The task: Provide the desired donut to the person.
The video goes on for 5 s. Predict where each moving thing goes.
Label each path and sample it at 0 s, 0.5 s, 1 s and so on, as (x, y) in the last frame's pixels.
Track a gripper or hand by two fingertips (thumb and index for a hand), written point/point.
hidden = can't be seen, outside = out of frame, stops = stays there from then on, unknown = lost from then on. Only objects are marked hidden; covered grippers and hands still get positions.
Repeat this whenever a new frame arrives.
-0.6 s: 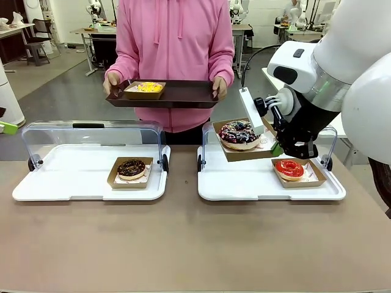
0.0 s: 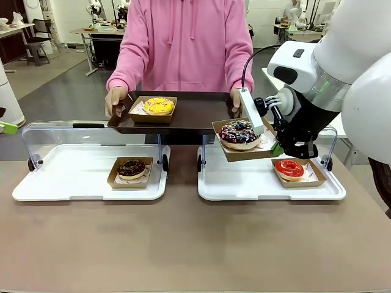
chocolate donut with colorful sprinkles in paper box: (246, 139) (246, 139) (243, 136) (226, 124) (210, 113) (203, 110) (203, 112) (203, 111) (202, 105) (213, 92) (257, 80)
yellow donut in paper box: (153, 109) (153, 110) (153, 111) (153, 111) (153, 111) (153, 111) (153, 111) (153, 110) (154, 105) (177, 94) (246, 89)
dark brown serving tray: (176, 113) (175, 114) (175, 114) (175, 114) (175, 114) (175, 114) (175, 114) (174, 113) (175, 109) (193, 96) (257, 90)
hand on the left: (115, 103)/(114, 115) (115, 104)/(113, 116) (115, 105)/(113, 117) (115, 105)/(113, 117) (115, 105)/(113, 117) (115, 105)/(113, 117) (115, 105)/(113, 117) (115, 104)/(113, 116) (119, 99)/(115, 111) (147, 90)/(143, 103) (219, 93)/(218, 103)
hand on the right: (236, 106)/(236, 116) (236, 107)/(236, 117) (236, 107)/(237, 117) (236, 107)/(238, 117) (236, 107)/(238, 117) (236, 108)/(239, 117) (236, 108)/(239, 117) (236, 107)/(239, 116) (235, 102)/(237, 111) (232, 90)/(232, 101) outside
robot's right gripper: (277, 152)/(277, 153) (277, 152)/(277, 153) (276, 151)/(276, 152) (241, 102)/(241, 102) (222, 110)/(222, 111) (222, 114)/(222, 116) (217, 106)/(219, 120) (217, 101)/(220, 122) stops

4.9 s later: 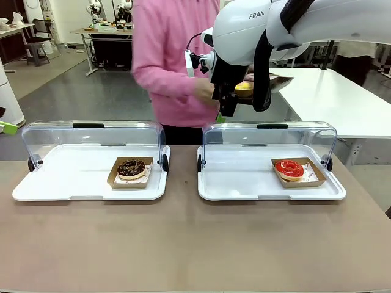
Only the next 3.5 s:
chocolate donut with colorful sprinkles in paper box: (257, 80) hidden hidden hidden hidden (323, 102) stops
yellow donut in paper box: (246, 89) hidden hidden hidden hidden (339, 114) stops
dark brown serving tray: (250, 88) (284, 98) (318, 108) (327, 110) (328, 110) stops
hand on the right: outside outside (348, 118)/(349, 127) (313, 124)/(315, 131) (268, 131)/(271, 136) (233, 137)/(237, 141) (238, 138)/(237, 142) (243, 139)/(238, 144)
robot's right gripper: (217, 101)/(221, 122) (247, 78)/(241, 100) (325, 94)/(315, 122) (354, 106)/(347, 125) (358, 114)/(351, 130) (364, 111)/(354, 128) stops

